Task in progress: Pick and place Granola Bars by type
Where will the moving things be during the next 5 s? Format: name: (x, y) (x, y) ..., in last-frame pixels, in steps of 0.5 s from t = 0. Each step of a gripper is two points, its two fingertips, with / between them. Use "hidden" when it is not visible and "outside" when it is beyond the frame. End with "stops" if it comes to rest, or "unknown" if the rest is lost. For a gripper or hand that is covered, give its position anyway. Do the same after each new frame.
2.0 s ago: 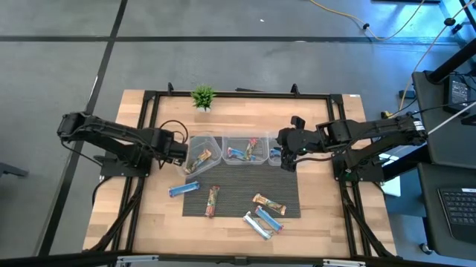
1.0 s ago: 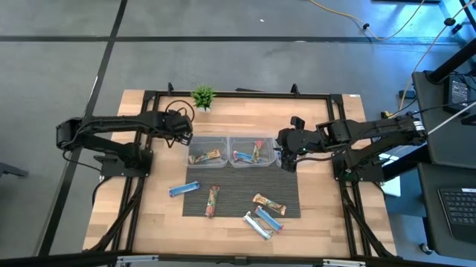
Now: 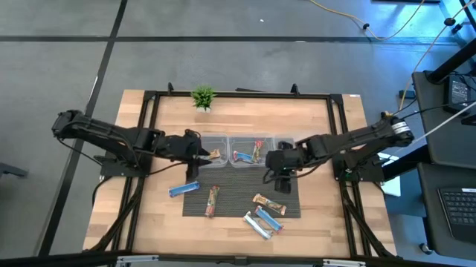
robot's left gripper: (210, 155)/(211, 162) (210, 167)/(211, 174) (212, 175)/(212, 182) (215, 183)/(217, 188) (218, 187)/(220, 189) (218, 187)/(220, 189) (217, 186)/(221, 191) (216, 187)/(222, 195) (207, 187)/(215, 193) (209, 189)/(216, 194) (208, 193)/(216, 197)
robot's right gripper: (271, 177)/(272, 170) (266, 188)/(268, 181) (268, 200)/(270, 193) stops

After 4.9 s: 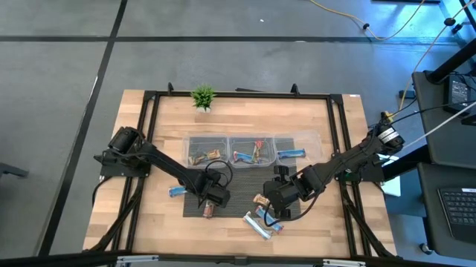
red granola bar: (211, 202) (210, 202) (217, 192) (229, 175) (245, 153) stops
robot's left gripper: (208, 193)/(216, 197) (208, 193)/(215, 197) (210, 194)/(213, 196) (234, 164)/(237, 167) (248, 142)/(250, 146) (253, 143)/(254, 147) (253, 145)/(254, 149) (253, 145)/(254, 149) (253, 144)/(255, 151) (254, 147)/(255, 157) (240, 170)/(241, 180)
robot's right gripper: (270, 198)/(270, 190) (270, 198)/(270, 190) (270, 198)/(270, 190) (270, 198)/(270, 190) (269, 199)/(271, 191) (268, 199)/(271, 192) (269, 201)/(272, 194) (269, 201)/(272, 195) (270, 202)/(274, 195) (272, 207)/(276, 196) (271, 208)/(276, 193)

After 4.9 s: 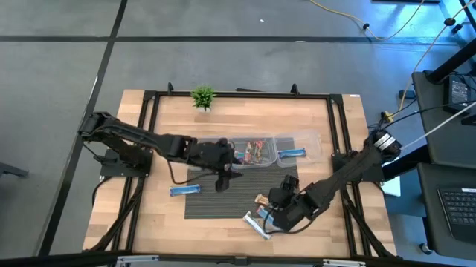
brown granola bar with silver back: (271, 204) (271, 204) (271, 204) (270, 200) (269, 182) (263, 181) (257, 179) (253, 178) (228, 162) (210, 154) (209, 156)
robot's left gripper: (242, 164)/(242, 175) (238, 179)/(238, 190) (237, 183)/(236, 194) (237, 185)/(235, 196) (249, 182)/(246, 194) (259, 177)/(257, 188) (261, 172)/(259, 184) (261, 174)/(259, 179) (237, 161)/(238, 165) (212, 150)/(213, 154) (209, 150)/(210, 154)
robot's right gripper: (271, 208)/(276, 192) (274, 211)/(278, 197) (275, 208)/(277, 201) (273, 203)/(274, 200) (270, 183)/(272, 179) (263, 186)/(264, 182) (257, 183)/(258, 179) (256, 188)/(257, 183) (269, 196)/(273, 186) (269, 215)/(274, 205) (268, 223)/(272, 213)

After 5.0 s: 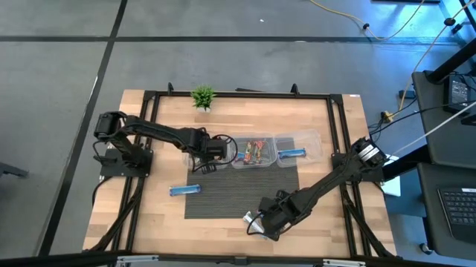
blue granola bar: hidden hidden hidden hidden hidden (273, 211) hidden hidden (257, 152) stops
robot's left gripper: (209, 150)/(210, 154) (209, 151)/(210, 155) (208, 151)/(210, 158) (213, 149)/(215, 157) (213, 149)/(215, 157) (213, 142)/(216, 150) (223, 162)/(223, 172) (234, 181)/(234, 191) (245, 195)/(244, 204) (250, 203)/(248, 211) (254, 213)/(251, 221)
robot's right gripper: (268, 223)/(272, 213) (268, 222)/(270, 214) (268, 221)/(270, 214) (267, 221)/(269, 215) (268, 219)/(269, 216) (273, 213)/(274, 211) (262, 173)/(263, 171) (258, 148)/(259, 146) (254, 153)/(257, 148) (261, 153)/(264, 148) (267, 158)/(270, 153)

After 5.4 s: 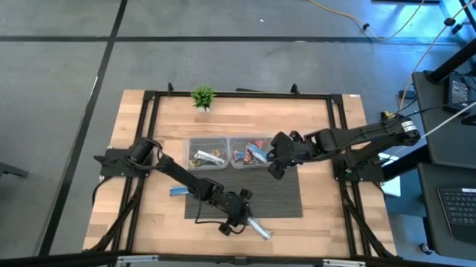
robot's left gripper: (252, 218)/(248, 225) (252, 220)/(248, 226) (253, 217)/(249, 222) (257, 211)/(255, 217) (255, 217)/(252, 222) (256, 217)/(252, 224) (261, 212)/(253, 223) (264, 217)/(254, 225) (264, 216)/(256, 225) (261, 218)/(253, 227) (260, 218)/(254, 225)

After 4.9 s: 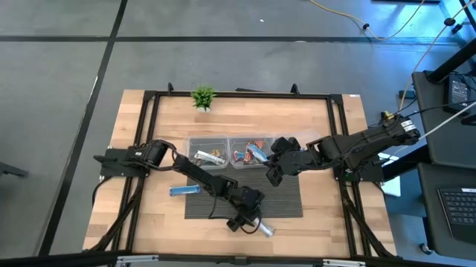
silver granola bar: (260, 223) (255, 217) (239, 187) (214, 155) (202, 147) stops
robot's left gripper: (260, 218)/(254, 226) (255, 216)/(252, 220) (240, 188)/(239, 192) (209, 147)/(210, 151) (197, 147)/(199, 150) (198, 147)/(199, 150) (197, 144)/(200, 150) (205, 146)/(207, 153) (183, 164)/(186, 172) (180, 175)/(184, 182) (176, 177)/(183, 186)

